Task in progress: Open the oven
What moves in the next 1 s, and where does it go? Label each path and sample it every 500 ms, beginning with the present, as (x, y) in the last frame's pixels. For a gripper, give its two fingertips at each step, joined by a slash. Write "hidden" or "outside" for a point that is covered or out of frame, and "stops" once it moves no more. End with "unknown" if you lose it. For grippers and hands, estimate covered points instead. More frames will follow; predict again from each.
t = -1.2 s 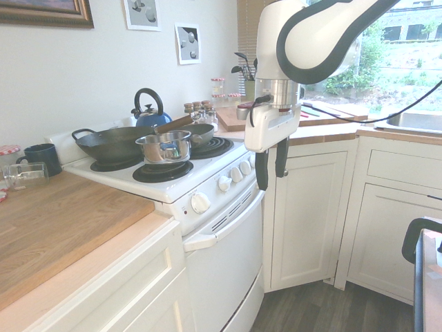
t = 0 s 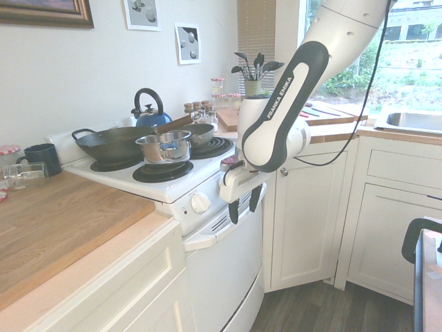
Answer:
robot gripper: (235, 223)/(252, 212) (223, 226)/(238, 214) (238, 234)/(253, 221)

